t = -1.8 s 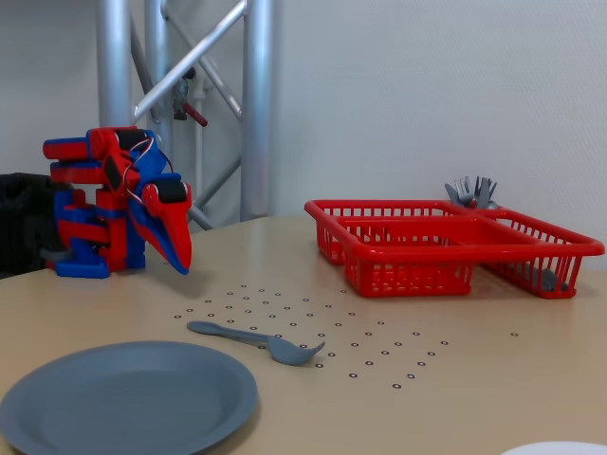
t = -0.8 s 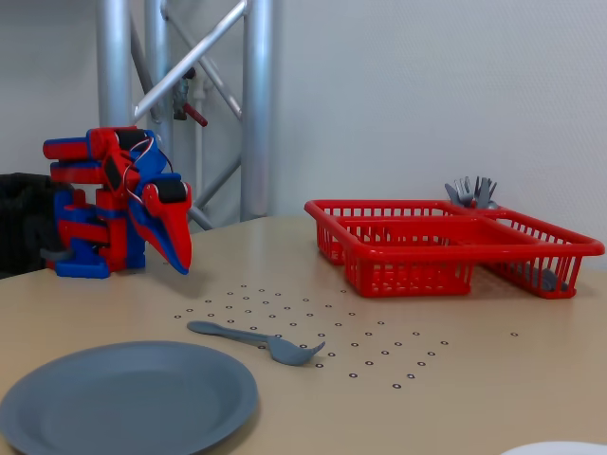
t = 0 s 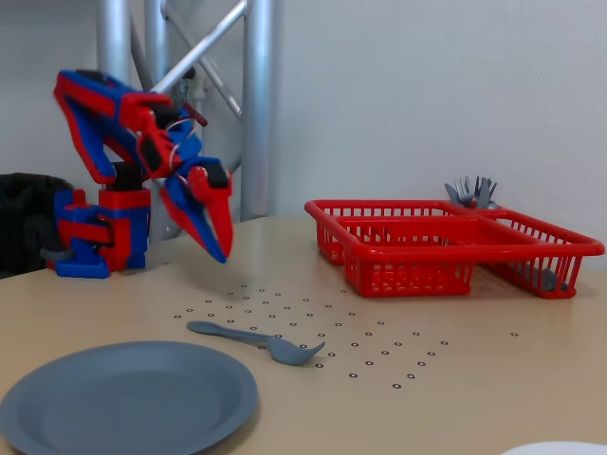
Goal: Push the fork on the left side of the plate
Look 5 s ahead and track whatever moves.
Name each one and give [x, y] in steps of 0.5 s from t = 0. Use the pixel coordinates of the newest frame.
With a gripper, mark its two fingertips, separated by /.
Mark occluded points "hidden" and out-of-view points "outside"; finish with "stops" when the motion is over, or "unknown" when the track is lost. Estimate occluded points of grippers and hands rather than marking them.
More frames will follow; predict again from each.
grey plastic fork: [260, 340] [260, 340] [260, 340] [260, 340] [257, 342] [251, 345] [242, 352] [242, 352] [240, 352] [235, 354] [230, 356]
gripper: [234, 267]/[234, 267] [264, 300]/[264, 300] [282, 321]/[282, 321] [277, 332]/[277, 332] [265, 337]/[265, 337] [255, 341]/[255, 341] [243, 347]/[243, 347] [277, 340]/[277, 340] [286, 344]/[286, 344] [280, 347]/[280, 347] [269, 349]/[269, 349]

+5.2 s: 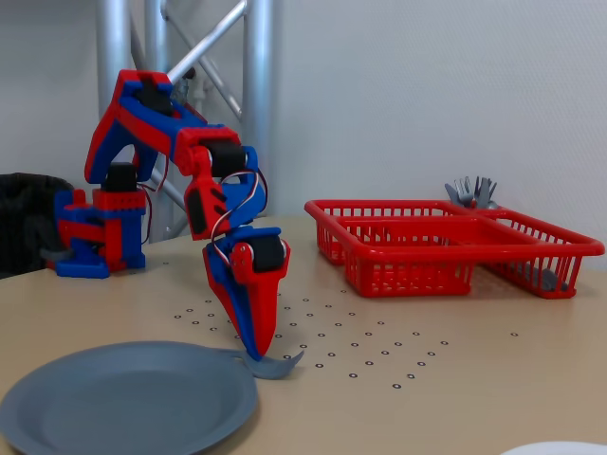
gripper: [263, 351]/[263, 351] [283, 324]/[283, 324] [282, 327]/[282, 327] [283, 335]/[283, 335] [274, 338]/[274, 338] [261, 272]/[261, 272] [272, 221]/[272, 221] [250, 230]/[250, 230] [240, 245]/[240, 245] [215, 271]/[215, 271] [215, 270]/[215, 270]

